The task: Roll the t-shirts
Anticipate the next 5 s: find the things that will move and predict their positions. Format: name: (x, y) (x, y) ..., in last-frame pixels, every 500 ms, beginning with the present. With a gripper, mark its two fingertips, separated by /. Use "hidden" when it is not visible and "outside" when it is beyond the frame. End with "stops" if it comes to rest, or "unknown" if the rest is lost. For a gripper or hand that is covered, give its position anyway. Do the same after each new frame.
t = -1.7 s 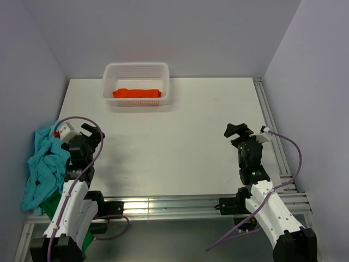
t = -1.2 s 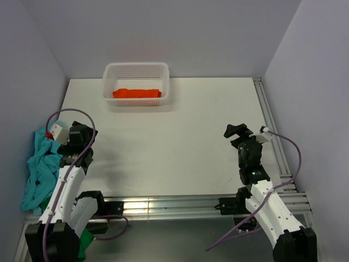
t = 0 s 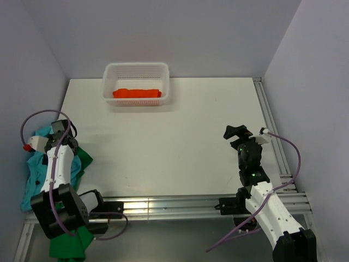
teal t-shirt: (50, 167) (78, 158) (107, 149) (135, 142) (155, 143) stops
white plastic basket: (136, 84) (136, 84) (136, 84) (136, 84) (136, 84) (136, 84) (136, 84) (136, 84) (118, 84) (87, 83) (89, 85)
rolled orange t-shirt: (137, 94) (137, 94) (137, 94) (137, 94) (137, 94) (137, 94) (137, 94) (137, 94) (119, 94) (87, 94) (88, 96)
robot's left gripper: (62, 163)/(64, 148) (67, 155)/(67, 155) (95, 96)/(95, 96) (177, 120)/(183, 119) (130, 121)/(148, 113) (106, 135)/(119, 123) (108, 129)/(118, 119) (157, 96)/(170, 92) (178, 102)/(190, 98) (134, 94)/(146, 88) (143, 87)/(157, 83)
robot's right gripper: (229, 126)/(241, 135) (229, 126)/(241, 135) (228, 126)/(240, 135) (229, 126)/(241, 135) (221, 128)/(233, 134) (210, 121)/(220, 126) (208, 116)/(217, 120) (207, 112)/(216, 116) (209, 108)/(218, 112) (208, 111)/(217, 116) (209, 112)/(218, 117)

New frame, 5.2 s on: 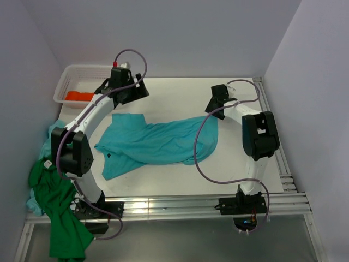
teal t-shirt: (155, 143) (155, 143) (155, 143) (156, 143) (156, 143) (158, 141) (158, 140) (158, 140) (158, 140) (160, 135) (164, 116)
robot's left gripper: (133, 99)/(148, 94) (108, 132)/(122, 123) (103, 132)/(116, 124) (110, 128)/(113, 126) (117, 124)/(117, 124) (118, 103)/(118, 103) (117, 105)/(117, 105) (117, 105)/(117, 105) (117, 105)/(117, 105) (122, 102)/(122, 102) (110, 83)/(110, 83)
robot's right gripper: (210, 112)/(218, 116) (213, 117)/(218, 120) (209, 118)/(213, 119) (208, 119)/(215, 121) (207, 121)/(207, 121) (212, 111)/(219, 113) (211, 117)/(221, 120) (211, 117)/(219, 118) (213, 119)/(216, 119) (220, 115)/(220, 115) (230, 88)/(230, 88)

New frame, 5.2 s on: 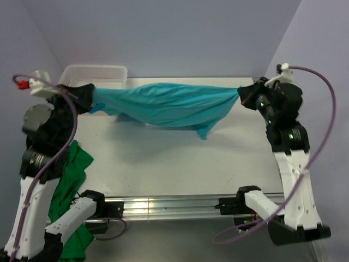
teal t-shirt: (166, 106) (172, 138) (177, 146) (180, 137) (181, 132) (181, 132) (181, 132) (181, 132) (182, 128) (182, 125) (182, 124)
robot's left gripper: (92, 83)/(92, 83) (84, 88)/(84, 88) (119, 92)/(119, 92) (134, 78)/(142, 74) (128, 100)/(141, 94) (119, 145)/(131, 138) (118, 158)/(129, 149) (126, 157)/(126, 157) (131, 133)/(131, 133) (139, 122)/(139, 122) (129, 125)/(137, 120)
robot's right gripper: (239, 89)/(239, 89) (277, 105)/(277, 105) (243, 109)/(243, 109) (235, 85)/(245, 95) (235, 107)/(245, 115) (231, 141)/(241, 150) (230, 156)/(237, 164) (230, 157)/(237, 164) (233, 155)/(233, 155) (232, 141)/(233, 141) (237, 136)/(243, 142)

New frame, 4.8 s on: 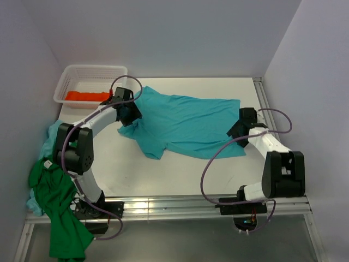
robot's left gripper: (132, 123)/(141, 118) (126, 132)/(134, 126) (125, 142)/(135, 136) (129, 145)/(137, 139) (141, 145)/(141, 145) (154, 129)/(154, 129) (153, 128)/(164, 125) (138, 128)/(146, 124) (145, 124)/(153, 121) (153, 121)/(161, 118) (151, 127)/(151, 127)
robot's right gripper: (230, 136)/(238, 143) (240, 148)/(245, 153) (240, 150)/(242, 151) (240, 150)/(240, 150) (240, 150)/(240, 150) (239, 150)/(239, 150) stops

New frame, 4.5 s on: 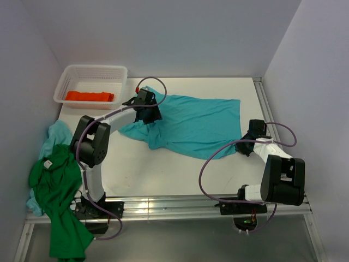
teal t-shirt: (184, 123) (181, 122) (179, 120) (173, 125) (162, 139) (163, 148) (182, 123) (176, 91) (164, 131) (173, 130) (185, 70)
robot's left gripper: (153, 121)/(161, 118) (150, 127)/(150, 127) (134, 128)/(134, 128) (118, 105)/(118, 105) (54, 83)/(54, 83) (63, 59)/(63, 59) (109, 42)/(109, 42) (78, 40)/(78, 40) (48, 44)/(48, 44) (107, 37)/(107, 37) (113, 7)/(113, 7)
robot's right gripper: (237, 150)/(237, 150) (237, 150)/(237, 150) (240, 144)/(240, 144) (247, 111)/(247, 111) (268, 101)/(268, 101) (288, 113)/(288, 113) (273, 82)/(273, 82) (272, 80)/(272, 80) (286, 97)/(286, 97) (262, 78)/(262, 78) (261, 36)/(261, 36)

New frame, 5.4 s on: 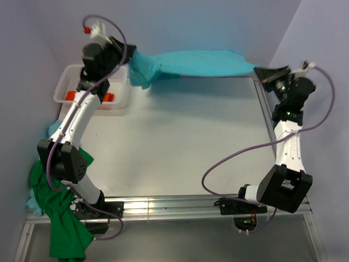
teal t-shirt: (189, 66) (191, 111) (191, 121) (192, 131) (192, 131) (192, 128) stops
robot's left gripper: (135, 46)/(135, 46) (155, 114)/(155, 114) (151, 146)/(151, 146) (147, 153)/(147, 153) (150, 140)/(150, 140) (143, 132)/(143, 132) (142, 127)/(142, 127) (141, 129)/(141, 129) (141, 132)/(141, 132) (140, 128)/(143, 126) (134, 127)/(146, 121)
robot's right gripper: (255, 68)/(255, 68) (244, 122)/(244, 122) (246, 146)/(246, 146) (249, 157)/(249, 157) (252, 159)/(252, 159) (253, 158)/(253, 158) (253, 152)/(253, 152) (252, 147)/(252, 147) (251, 144)/(251, 144) (249, 135)/(252, 140) (250, 130)/(255, 139)

